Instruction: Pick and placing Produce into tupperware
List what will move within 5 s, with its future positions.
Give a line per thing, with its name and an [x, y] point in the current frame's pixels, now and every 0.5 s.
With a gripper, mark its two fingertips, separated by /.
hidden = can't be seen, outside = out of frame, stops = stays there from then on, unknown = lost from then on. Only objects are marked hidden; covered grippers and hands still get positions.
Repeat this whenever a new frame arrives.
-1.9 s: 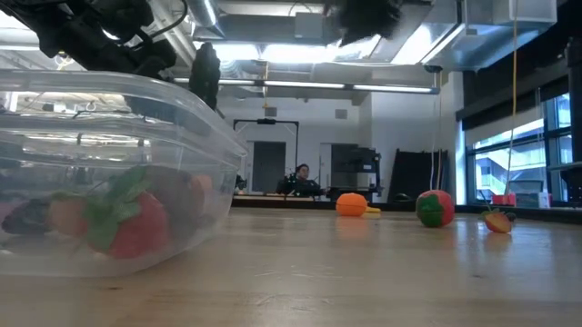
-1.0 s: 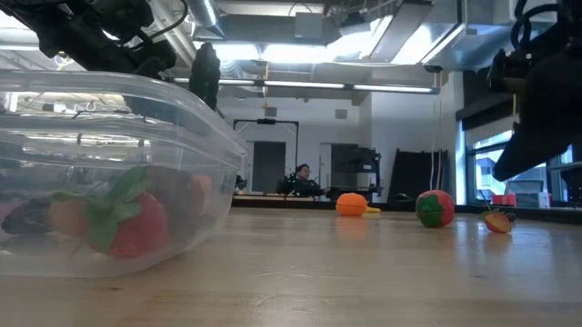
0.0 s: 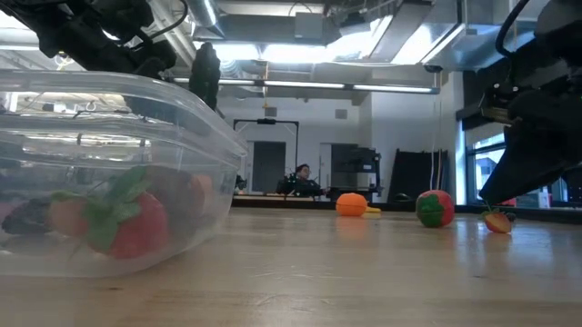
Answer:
small peach with stem: [497, 222] [497, 222] [497, 222] [488, 214] [452, 157] hidden hidden [127, 183] [75, 220] stops
robot's left gripper: [187, 128]/[191, 125] [187, 128]/[191, 125] [187, 128]/[191, 125] [187, 128]/[191, 125] [187, 128]/[191, 125] [187, 128]/[191, 125] [187, 128]/[191, 125] [178, 138]/[181, 136] [178, 138]/[181, 136] [178, 138]/[181, 136] [174, 141]/[177, 140]
robot's right gripper: [482, 198]/[486, 204] [483, 199]/[485, 204] [481, 198]/[482, 201] [477, 194]/[477, 195] [448, 145]/[448, 145] outside [175, 27]/[175, 27] [143, 125]/[144, 126] [124, 89]/[137, 107] [274, 5]/[264, 40] [377, 55]/[342, 68]

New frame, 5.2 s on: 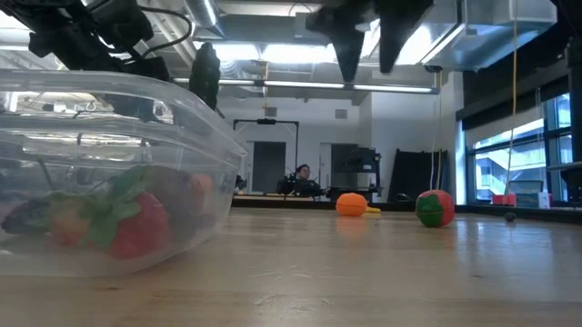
robot's right gripper: [386, 74]/[351, 85] [450, 156]/[406, 162] [449, 189]/[407, 191] [432, 160]/[396, 164] [469, 187]/[428, 186] [460, 193]/[421, 191] [458, 194]/[419, 191] [463, 194]/[415, 190] [456, 194]/[409, 190] [460, 222]/[412, 213] [468, 231]/[429, 224]

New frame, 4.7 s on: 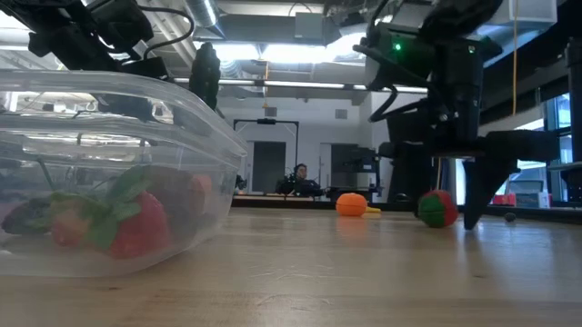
small peach with stem: [73, 223] [73, 223] [73, 223] [73, 223] [73, 223] [73, 223] [86, 220] [67, 223] [47, 227] stops
red toy fruit with green cap: [437, 209] [447, 209] [339, 129] [246, 1] [177, 21] [142, 97] [133, 145] [127, 181] [116, 199] stops
robot's right gripper: [467, 229]/[420, 220] [464, 231]/[433, 225] [333, 141]/[329, 145] outside [158, 23]/[170, 48] [114, 81]/[134, 108] [115, 174]/[135, 185] [106, 162]/[130, 182] [149, 17]/[169, 61] [258, 27]/[265, 51] [314, 42]/[320, 58]

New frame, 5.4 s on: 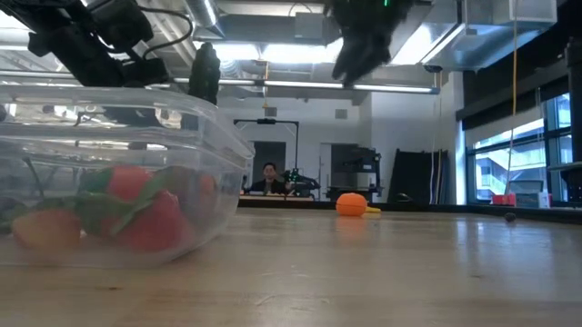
toy orange: [351, 204] [351, 204] [351, 204] [351, 204] [351, 204] [351, 204] [352, 204] [339, 185] [281, 107] hidden [189, 33]
robot's left gripper: [168, 146]/[169, 147] [170, 145]/[171, 145] [176, 139]/[178, 139] stops
robot's right gripper: [332, 78]/[342, 87] [351, 162]/[366, 163] [343, 167]/[363, 173] [336, 183]/[359, 190] [336, 183]/[361, 191] [334, 197]/[357, 200] [337, 215]/[359, 215] [337, 211]/[352, 214] [250, 64]/[258, 90] outside [157, 36]/[176, 70]

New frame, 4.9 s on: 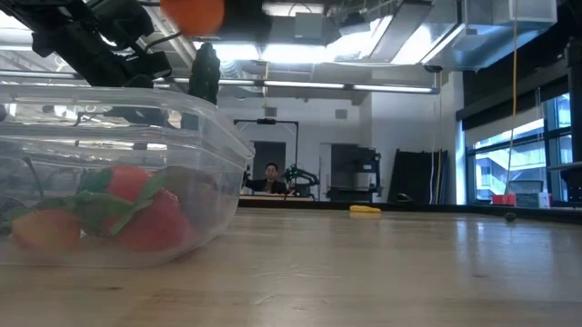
red toy fruit with green cap: [116, 200] [116, 200] [111, 200] [91, 199] [72, 199] stops
toy orange: [193, 10] [176, 127] [186, 166] [175, 178] [163, 189] stops
small yellow toy corn: [365, 209] [365, 209] [365, 209] [365, 209] [365, 209] [365, 209] [365, 209] [365, 209] [365, 209] [365, 209] [320, 150]
robot's right gripper: outside/[181, 33] [150, 134]/[170, 152] [147, 135]/[171, 155] [127, 20]/[149, 63] [242, 8]/[246, 33] [322, 97]/[328, 107] [351, 162]/[364, 165] [360, 198]/[372, 199] [365, 215]/[376, 214] [367, 214]/[370, 214] [349, 203]/[350, 204]

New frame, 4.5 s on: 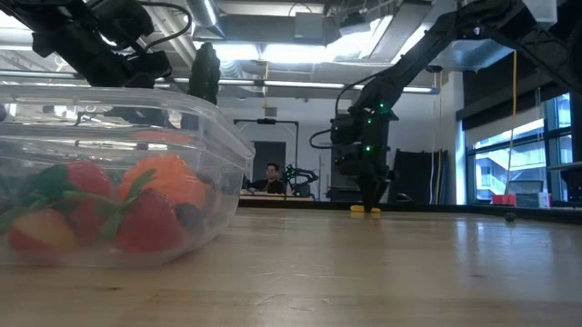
small yellow toy corn: [365, 209] [320, 150] [285, 103] hidden hidden [177, 90] [157, 122] [129, 175] [128, 182] [126, 189] [125, 191]
robot's left gripper: [176, 139]/[179, 138] [176, 139]/[179, 138] [176, 139]/[178, 138] [176, 139]/[178, 138] [176, 139]/[178, 138] [176, 139]/[178, 139] [176, 139]/[178, 138] [176, 139]/[178, 138] [176, 139]/[178, 138] [175, 140]/[177, 139] [163, 150]/[164, 150]
robot's right gripper: [367, 214]/[370, 214] [349, 203]/[350, 204] [264, 77]/[264, 78] outside [172, 55]/[173, 57] [200, 123]/[200, 124] [185, 105]/[187, 114] [158, 14]/[167, 46] [237, 18]/[248, 50] [326, 74]/[332, 86] [356, 61]/[367, 69]

